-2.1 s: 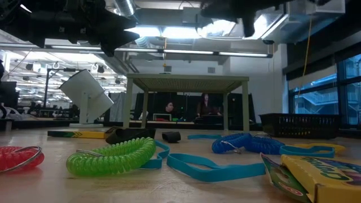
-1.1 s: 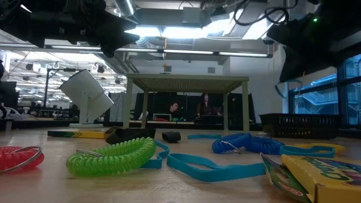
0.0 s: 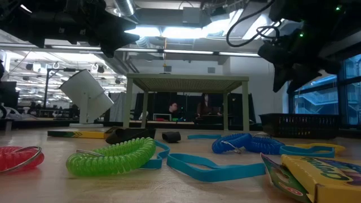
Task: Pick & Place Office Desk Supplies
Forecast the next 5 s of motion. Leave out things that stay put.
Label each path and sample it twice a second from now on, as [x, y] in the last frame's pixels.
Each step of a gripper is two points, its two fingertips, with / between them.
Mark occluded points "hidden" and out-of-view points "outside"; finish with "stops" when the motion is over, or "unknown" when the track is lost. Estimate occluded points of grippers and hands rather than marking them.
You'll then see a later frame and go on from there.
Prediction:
blue rubber band: [205, 136] [205, 136] [205, 136] [204, 136] [203, 136] [202, 135] [194, 119] [187, 90] [184, 19] [185, 10] [219, 47]
robot's right gripper: [276, 86]/[289, 88] [236, 53]/[245, 64] [205, 54]/[210, 64] [194, 95]/[199, 100] [197, 117]/[198, 118] [212, 132]/[212, 131] [215, 133]/[215, 133] [190, 79]/[190, 79] [187, 6]/[187, 6] [187, 1]/[187, 2] [215, 50]/[215, 50]

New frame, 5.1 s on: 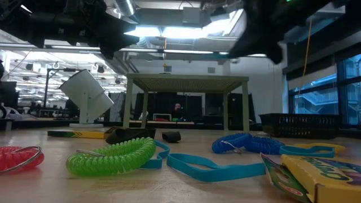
blue rubber band: [227, 56] [284, 91] [285, 97] [286, 102] hidden hidden hidden hidden hidden hidden hidden
yellow rubber band: [319, 148] [319, 148] [319, 148] [319, 148] [319, 148] [319, 148] [319, 148] [319, 148] [318, 148] [316, 148] [283, 128]
robot's left gripper: [139, 39]/[136, 29] [139, 40]/[135, 30] [139, 40]/[135, 30] [139, 40]/[135, 30] [139, 40]/[136, 30] [139, 40]/[135, 30] [139, 40]/[135, 30] [139, 41]/[135, 30] [139, 42]/[137, 33] [140, 37]/[140, 30] [140, 30]/[140, 22]
robot's right gripper: [231, 51]/[231, 51] [292, 82]/[292, 82] [292, 85]/[293, 85] [293, 93]/[295, 93] [288, 94]/[299, 93] [295, 98]/[307, 99] [267, 82]/[275, 91] [295, 120]/[295, 122] [308, 142]/[302, 141] [301, 142]/[301, 141] [264, 107]/[264, 107]

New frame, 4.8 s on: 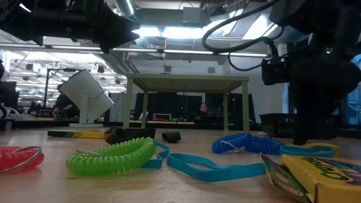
yellow rubber band: [315, 148] [248, 94] [215, 29] [233, 34] [251, 39] [271, 55] [285, 70] hidden hidden hidden hidden
robot's left gripper: [140, 35]/[140, 28] [140, 29]/[140, 20] [139, 20]/[139, 11] stops
robot's right gripper: [296, 138]/[296, 138] [219, 52]/[220, 53] [208, 0]/[208, 0] [208, 3]/[208, 3] [243, 30]/[244, 30] [282, 44]/[282, 43] [287, 56]/[287, 56] [286, 59]/[293, 57] [263, 54]/[271, 58] [287, 56]/[283, 68] [322, 117]/[305, 118]

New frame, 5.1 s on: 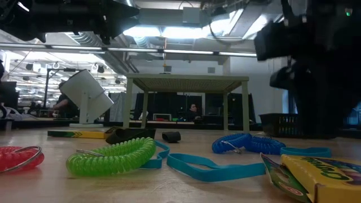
blue rubber band: [306, 152] [306, 152] [303, 152] [247, 94] [207, 30] [199, 18] [240, 52] [281, 86] hidden hidden hidden
robot's right gripper: [328, 128]/[310, 127] [329, 148]/[312, 144] [329, 148]/[328, 148] [271, 82]/[271, 82] [213, 12]/[214, 12] [206, 8]/[206, 8] [248, 58]/[248, 58] [292, 70]/[293, 70] [292, 74]/[294, 73] [288, 75]/[298, 72] [297, 70]/[306, 75]

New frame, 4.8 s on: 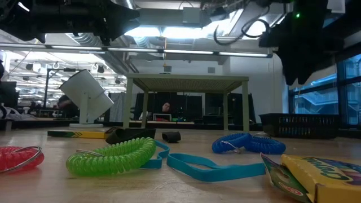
yellow rubber band: hidden hidden hidden hidden hidden [302, 104] [212, 8] [206, 8] [261, 39] [288, 70] [297, 90]
robot's right gripper: [291, 78]/[302, 78] [324, 74]/[326, 81] outside outside outside [263, 69]/[262, 69] outside outside [261, 28]/[261, 28] [305, 75]/[305, 75] [298, 81]/[302, 77]

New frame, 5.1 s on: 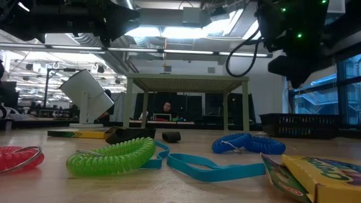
yellow rubber band: [299, 94] [303, 105] [311, 123] [312, 123] stops
blue coil keychain: [264, 145] [264, 145] [264, 145] [265, 145] [265, 145] [266, 145] [264, 143] [251, 133] [229, 109] [192, 37] [188, 6]
blue coil keychain: [232, 143] [232, 143] [232, 143] [232, 144] [231, 144] [231, 144] [229, 146] [224, 146] [221, 146] stops
robot's right gripper: [296, 82]/[302, 77] [301, 90]/[308, 82] [279, 95]/[285, 90] [260, 91]/[267, 95] [246, 87]/[243, 95] [258, 134]/[251, 132] [260, 141]/[253, 139] [257, 140]/[256, 140] [220, 100]/[220, 100] [188, 21]/[188, 21] outside

